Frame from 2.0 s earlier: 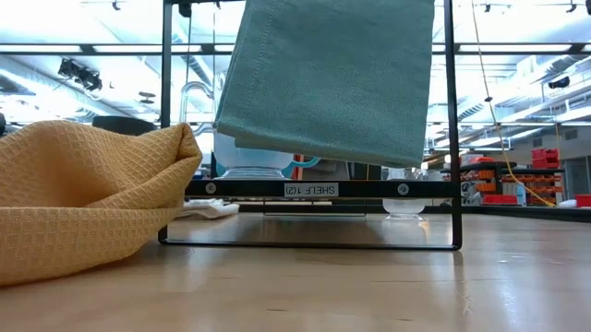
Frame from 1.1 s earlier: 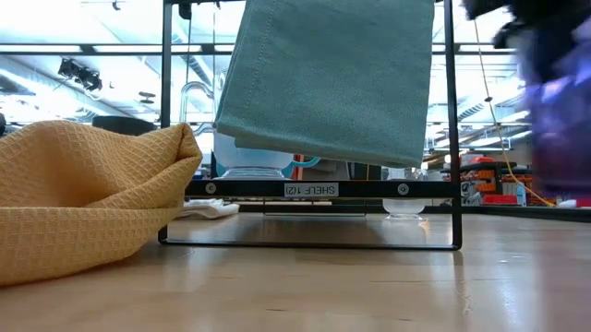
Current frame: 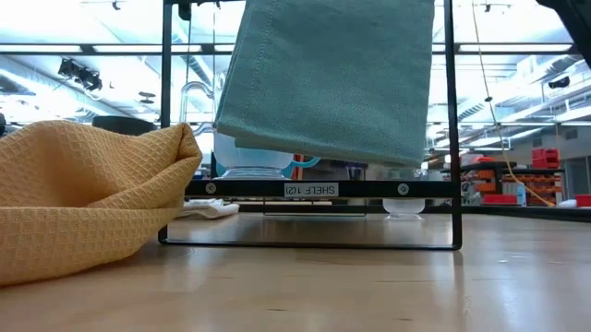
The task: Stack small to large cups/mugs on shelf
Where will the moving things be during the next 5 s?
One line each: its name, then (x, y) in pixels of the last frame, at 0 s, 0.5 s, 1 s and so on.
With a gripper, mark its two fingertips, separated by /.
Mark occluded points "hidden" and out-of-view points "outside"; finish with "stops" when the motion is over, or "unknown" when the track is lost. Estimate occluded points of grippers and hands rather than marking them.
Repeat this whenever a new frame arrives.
robot's right gripper: (363, 100)/(363, 100) (363, 110)/(364, 110) (358, 122)/(358, 122) (354, 121)/(355, 122) (351, 120)/(353, 121) (350, 120)/(353, 121) (350, 121)/(354, 123) (349, 127)/(353, 129) (346, 123)/(351, 125) (348, 114)/(357, 118) (352, 80)/(360, 86)

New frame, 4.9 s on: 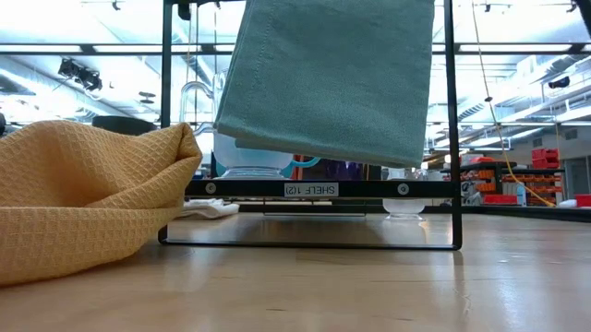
robot's left gripper: outside outside outside (196, 49)/(198, 45) (115, 62)/(117, 58) (97, 107)/(108, 102) (102, 122)/(116, 117) (114, 129)/(128, 125) (122, 143)/(133, 141) (128, 147)/(128, 147) (161, 54)/(162, 54)
robot's right gripper: (349, 90)/(358, 95) (394, 57)/(401, 63) (427, 59)/(436, 68) (438, 59)/(447, 68) stops

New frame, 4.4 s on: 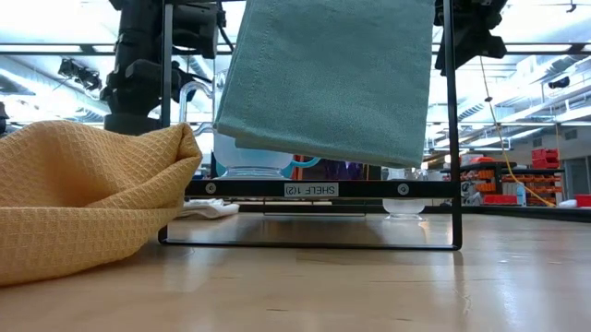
robot's left gripper: (129, 148)/(129, 148) (139, 80)/(140, 80) outside (303, 17)/(304, 16) (321, 50)/(321, 50) (315, 60)/(315, 59) (338, 71)/(339, 70) (346, 85)/(346, 85) (324, 99)/(325, 98) (318, 110)/(318, 109) (318, 110)/(319, 109)
robot's right gripper: (438, 62)/(444, 68) (437, 63)/(443, 69) (448, 70)/(453, 74) (481, 41)/(486, 47) (476, 37)/(482, 44) (466, 48)/(473, 54) (465, 49)/(472, 55) (469, 44)/(475, 50) stops

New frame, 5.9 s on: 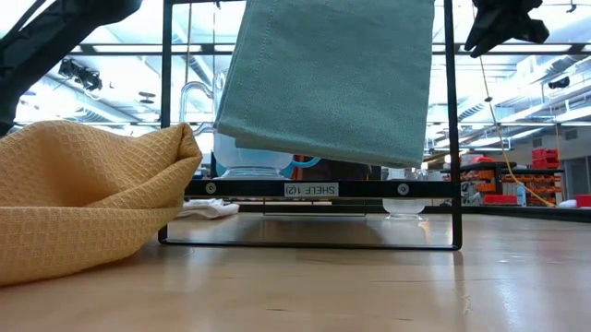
robot's left gripper: (321, 112)/(321, 112) (321, 122)/(322, 121) (322, 123)/(325, 121) (320, 125)/(329, 119) (322, 115)/(333, 107) (320, 111)/(331, 100) (318, 110)/(329, 100) (314, 84)/(324, 74) (261, 88)/(271, 83) (257, 75)/(265, 70) outside

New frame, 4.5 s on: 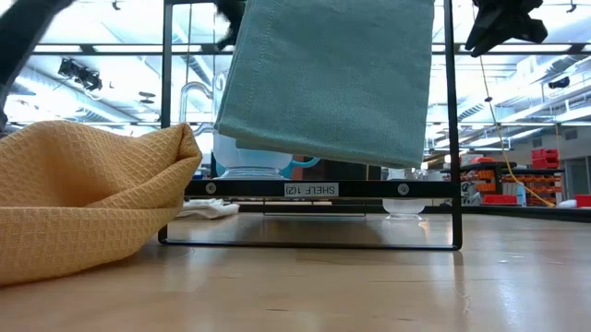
robot's left gripper: (257, 75)/(265, 70) outside outside outside (258, 17)/(258, 16) (191, 114)/(193, 112) (142, 135)/(150, 132) (135, 155)/(151, 152) (149, 174)/(163, 172) (164, 173)/(165, 173) (163, 149)/(164, 149)
robot's right gripper: (468, 42)/(474, 49) (468, 43)/(474, 50) (468, 43)/(474, 49) (472, 42)/(478, 49) (471, 42)/(478, 49) (462, 37)/(468, 44) (454, 38)/(460, 46) (449, 35)/(455, 43) (446, 33)/(451, 41) (444, 31)/(450, 40) (437, 26)/(443, 35)

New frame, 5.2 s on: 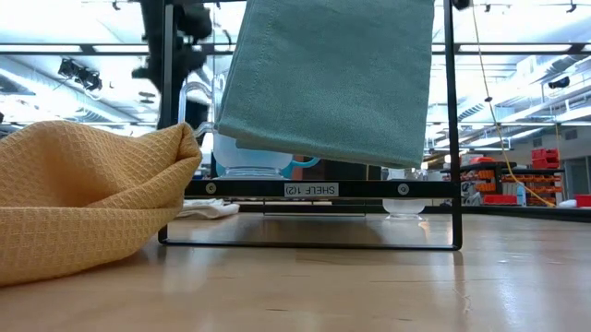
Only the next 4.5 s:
robot's left gripper: (174, 117)/(175, 117) (209, 42)/(210, 41) (233, 41)/(235, 40) (244, 13)/(246, 11) (247, 5)/(249, 3) (258, 7)/(260, 6) (262, 4)/(263, 3) (267, 13)/(268, 11) (270, 18)/(272, 16) (272, 15)/(273, 13)
robot's right gripper: outside outside outside outside outside outside outside outside outside (307, 1)/(312, 6)

